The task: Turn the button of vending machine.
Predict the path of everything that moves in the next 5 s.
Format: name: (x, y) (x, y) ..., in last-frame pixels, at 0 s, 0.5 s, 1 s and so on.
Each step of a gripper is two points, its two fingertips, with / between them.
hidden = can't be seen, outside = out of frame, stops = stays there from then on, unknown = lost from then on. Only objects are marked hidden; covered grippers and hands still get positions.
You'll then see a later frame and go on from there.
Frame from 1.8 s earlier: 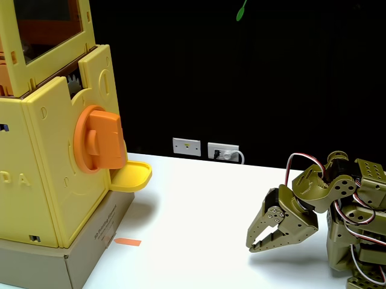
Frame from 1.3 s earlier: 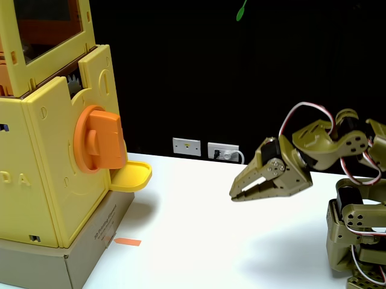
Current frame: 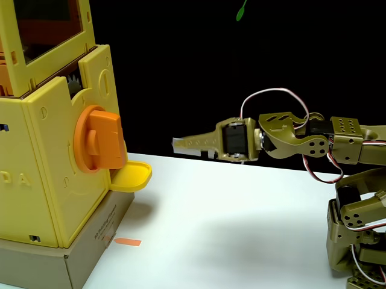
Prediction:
gripper: (175, 144)/(174, 144) (163, 148)/(150, 154) (139, 133)/(130, 139) (131, 130)/(117, 137) (120, 132)/(107, 138) (116, 135)/(108, 139) (110, 134)/(102, 138) (108, 135)/(105, 136) (108, 135)/(105, 136) (110, 140)/(109, 135) (113, 151)/(115, 144)

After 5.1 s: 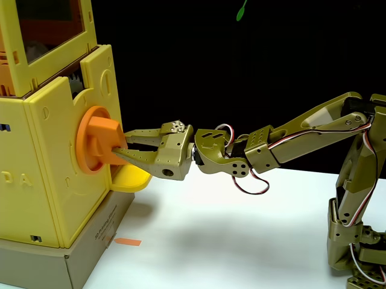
gripper: (113, 150)/(115, 145) (113, 146)/(115, 143) (110, 142)/(116, 136) (122, 143)/(129, 132) (162, 158)/(164, 119) (183, 158)/(163, 136) (158, 145)/(139, 147) (141, 132)/(126, 142) (129, 131)/(114, 146) (115, 131)/(101, 143) (110, 131)/(105, 135)

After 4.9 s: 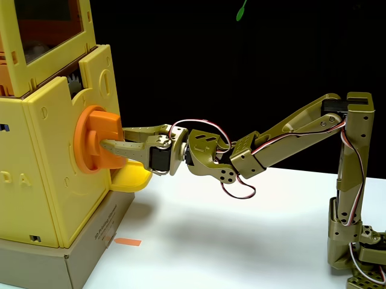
gripper: (110, 130)/(103, 136) (109, 133)/(107, 136) (110, 134)/(108, 135) (111, 136)/(111, 130) (110, 138)/(112, 131) (110, 136)/(113, 131) (111, 135)/(113, 132) (110, 134)/(113, 132) (110, 136)/(112, 134) (112, 137)/(120, 129) (145, 131)/(152, 117)

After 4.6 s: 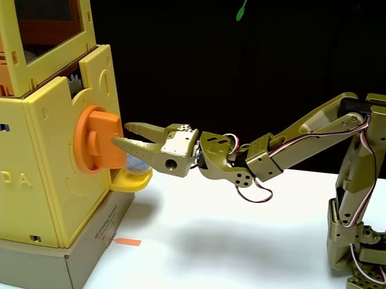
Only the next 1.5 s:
gripper: (114, 135)/(123, 127) (154, 130)/(160, 112) (203, 182)/(198, 159) (231, 225)/(223, 214)

